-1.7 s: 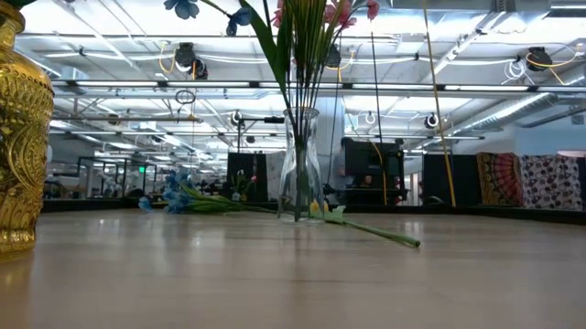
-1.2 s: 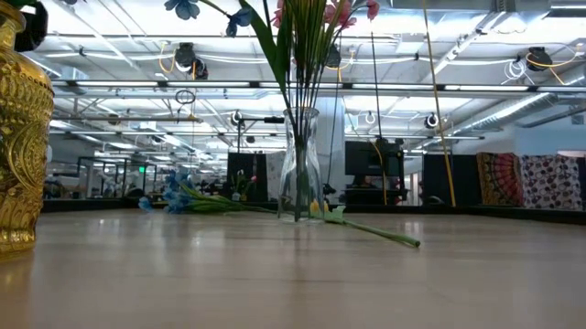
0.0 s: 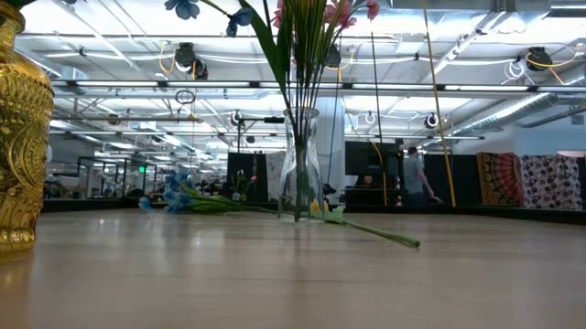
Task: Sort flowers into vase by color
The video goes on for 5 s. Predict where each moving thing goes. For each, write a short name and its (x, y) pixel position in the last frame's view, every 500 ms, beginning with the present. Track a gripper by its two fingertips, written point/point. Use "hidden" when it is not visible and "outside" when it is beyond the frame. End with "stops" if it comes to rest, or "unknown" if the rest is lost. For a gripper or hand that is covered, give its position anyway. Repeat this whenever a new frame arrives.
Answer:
blue blossom sprig: (201, 13) (204, 11) (207, 9) (206, 8) (197, 8) (189, 8) (189, 8) (175, 6) (176, 6) (185, 7) (187, 7)

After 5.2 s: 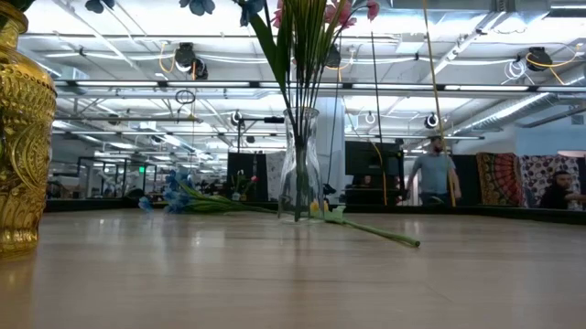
blue blossom sprig: (187, 7) (187, 7) (186, 7) (183, 6) (178, 6) (163, 6) (157, 6) stops
robot's left gripper: outside outside outside outside outside outside (145, 47)/(150, 36) (212, 111)/(228, 103) (215, 144)/(234, 137) (212, 158)/(232, 152) (233, 195)/(251, 188)
robot's right gripper: outside outside outside outside outside outside (466, 149)/(484, 160) (468, 154)/(478, 163) (446, 158)/(451, 162) (447, 163)/(449, 164) (453, 165)/(454, 167)

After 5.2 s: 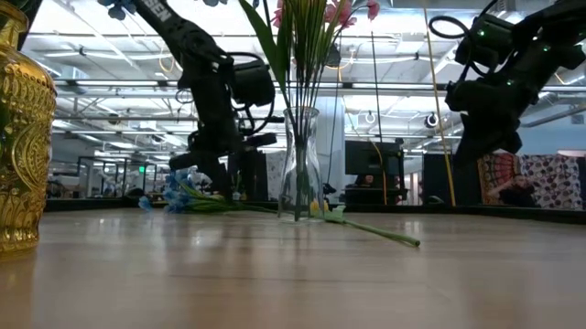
blue flower bunch: (201, 196) (202, 197) (204, 198) (207, 198) (209, 198) (212, 198) (215, 198) (233, 196) (217, 158) (172, 99) (140, 56)
robot's left gripper: (230, 201)/(247, 195) (227, 213)/(243, 207) (226, 222)/(245, 216) (222, 221)/(237, 217) (235, 211)/(250, 207) (235, 211)/(247, 207) (229, 228)/(243, 225) (227, 228)/(228, 228) (156, 186)/(157, 186) (165, 99)/(166, 99) outside

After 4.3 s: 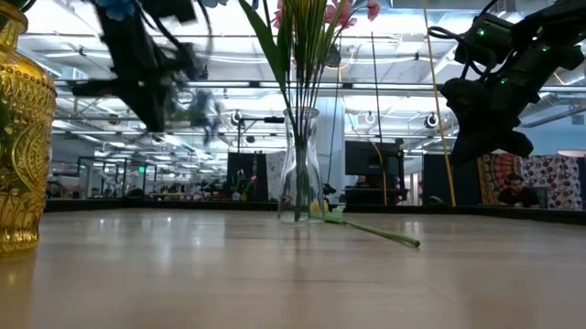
blue flower bunch: (183, 113) (151, 71) (119, 28) hidden hidden hidden hidden hidden hidden hidden hidden
blue blossom sprig: (157, 6) (157, 6) (157, 6) (157, 6) (157, 6) (157, 6) (157, 6) (157, 6) (145, 7) (136, 8) (133, 8)
robot's left gripper: (156, 137)/(157, 137) (169, 19)/(169, 19) outside outside outside outside outside outside outside outside outside

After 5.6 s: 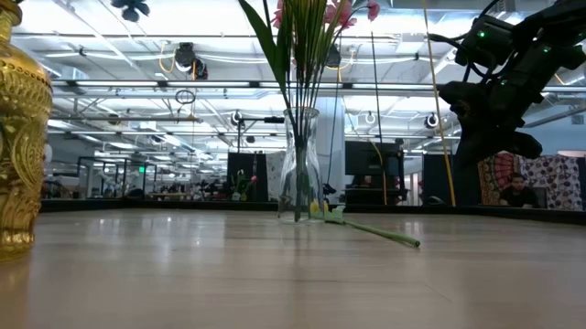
ornate gold vase: (21, 136) (16, 134) (6, 128) stops
blue blossom sprig: (131, 7) (99, 10) (96, 5) (98, 7) (99, 8) stops
robot's left gripper: outside outside outside outside outside outside (44, 183)/(51, 185) (161, 183)/(169, 180) (180, 180)/(182, 177) (181, 180)/(182, 178) (175, 183)/(173, 182)
robot's right gripper: (455, 167)/(458, 169) (455, 167)/(458, 169) (455, 167)/(458, 169) (455, 167)/(458, 169) (455, 167)/(458, 169) (447, 163)/(450, 165) (433, 152)/(435, 154) (400, 134)/(402, 136) (426, 181)/(426, 181) (425, 189)/(427, 190) (353, 212)/(373, 215)

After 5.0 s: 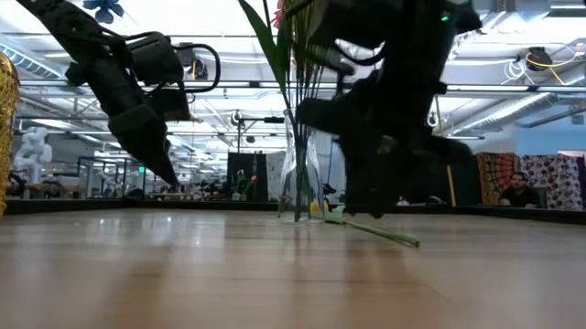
yellow flower with green stem: (355, 224) (356, 223) (385, 167) (415, 111) (449, 33) (437, 11) (369, 31) (337, 44) (316, 59) (308, 73) (304, 89)
robot's left gripper: (175, 183)/(173, 182) (164, 188)/(162, 186) (157, 191)/(155, 189) (175, 183)/(175, 179) (193, 171)/(194, 168) stops
robot's right gripper: (353, 212)/(373, 215) (386, 245)/(391, 243) (508, 233)/(508, 233) (466, 149)/(466, 149) (442, 32)/(442, 32) outside outside (317, 5)/(317, 5) (300, 29)/(300, 29) (295, 52)/(295, 52) (297, 64)/(299, 66)

